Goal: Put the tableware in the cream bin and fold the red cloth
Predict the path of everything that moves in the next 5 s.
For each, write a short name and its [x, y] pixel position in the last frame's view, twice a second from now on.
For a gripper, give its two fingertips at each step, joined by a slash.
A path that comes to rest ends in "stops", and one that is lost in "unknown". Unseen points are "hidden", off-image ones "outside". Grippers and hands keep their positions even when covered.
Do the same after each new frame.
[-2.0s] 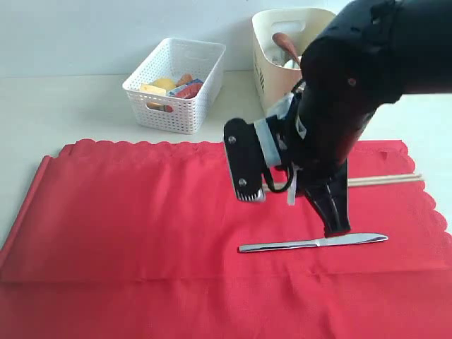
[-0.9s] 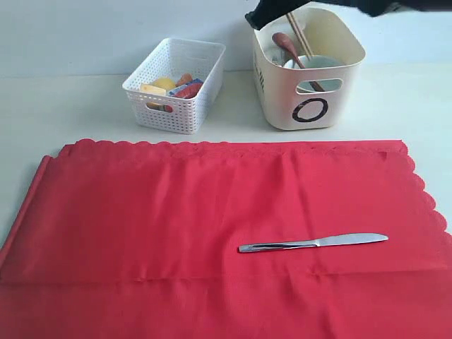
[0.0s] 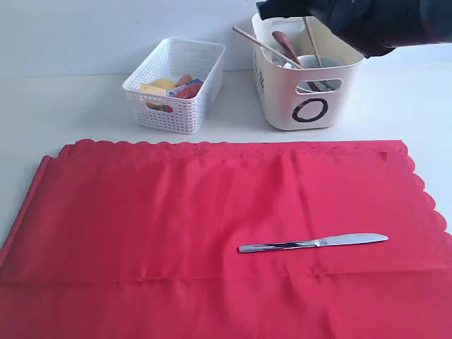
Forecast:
pair of wooden chopsticks: [297, 57] [294, 63] [286, 60] stops
silver table knife: [314, 243] [314, 243] [314, 243] [314, 243] [314, 243] [314, 242] [314, 239] [317, 223] [319, 171] [322, 70] [308, 27]
black robot gripper: [262, 18]/[258, 5] outside outside outside outside [316, 258]/[300, 247] [314, 264]/[308, 257] [316, 253]/[312, 248] [318, 210]/[313, 206] [289, 79]/[284, 71] [269, 11]/[265, 7]

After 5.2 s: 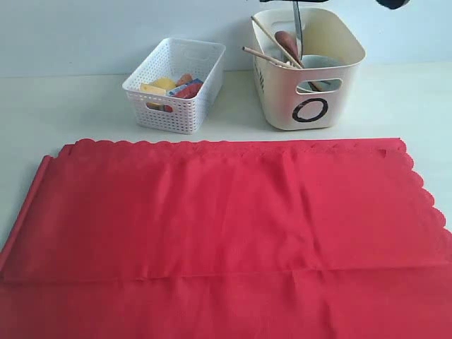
silver table knife: [298, 25] [296, 43] [294, 61] [294, 64] stops

